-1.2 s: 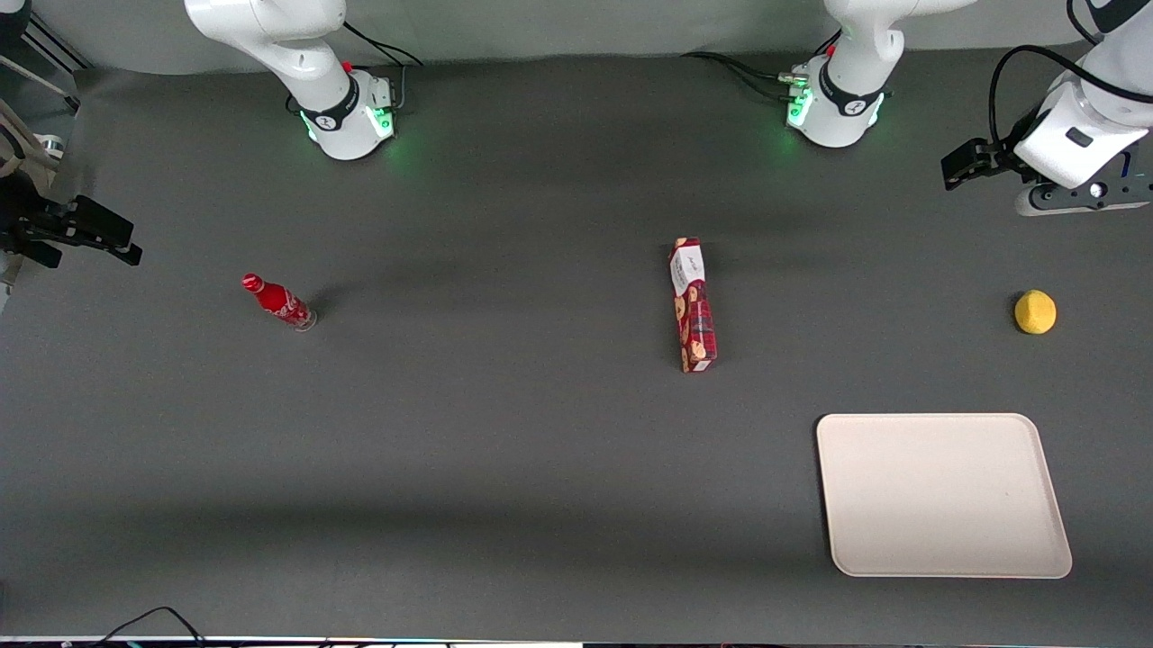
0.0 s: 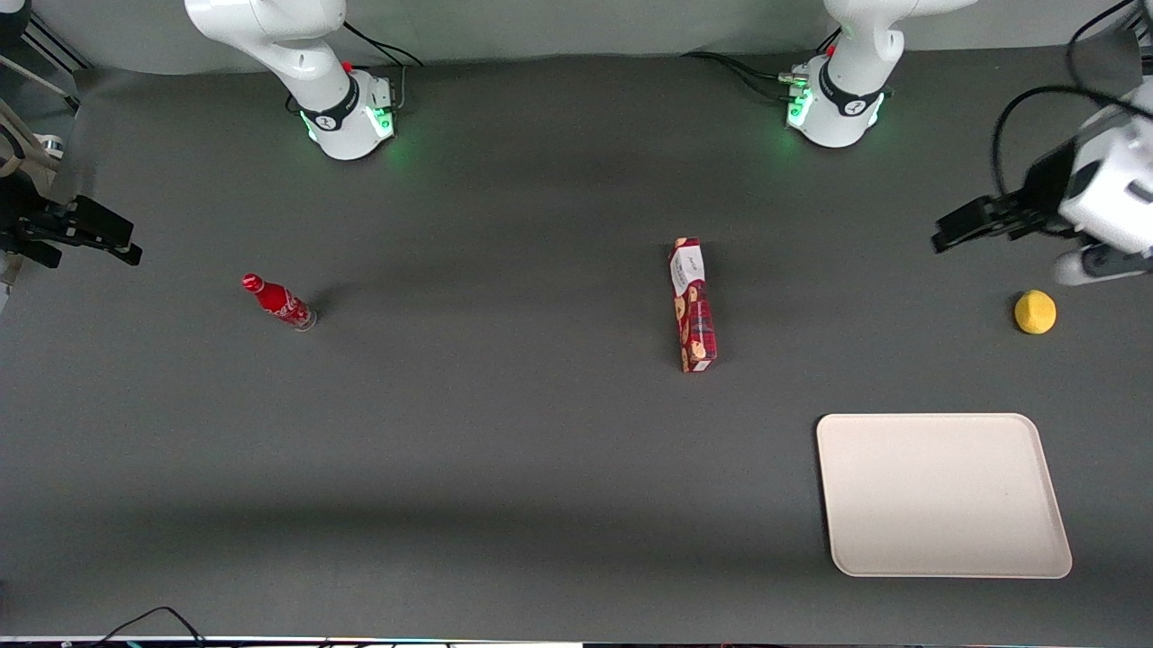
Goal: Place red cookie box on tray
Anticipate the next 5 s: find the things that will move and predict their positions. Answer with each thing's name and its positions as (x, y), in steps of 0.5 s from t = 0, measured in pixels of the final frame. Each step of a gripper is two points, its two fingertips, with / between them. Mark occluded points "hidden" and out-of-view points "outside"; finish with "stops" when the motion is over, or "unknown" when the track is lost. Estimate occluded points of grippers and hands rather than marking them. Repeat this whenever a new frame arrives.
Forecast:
red cookie box: (692, 304) (692, 304) (692, 305) (698, 310) (704, 316) (779, 322) (864, 349) (949, 398) (1033, 447) (1049, 465) (1050, 466)
right gripper: (935, 247)/(939, 225) (785, 289)/(792, 275) (680, 324)/(697, 313) (684, 325)/(702, 314) (688, 326)/(706, 315) (768, 339)/(788, 325) (855, 368)/(877, 353) (936, 411)/(959, 399) (1018, 453)/(1041, 445) (1039, 462)/(1058, 453) (1083, 411)/(1084, 399)

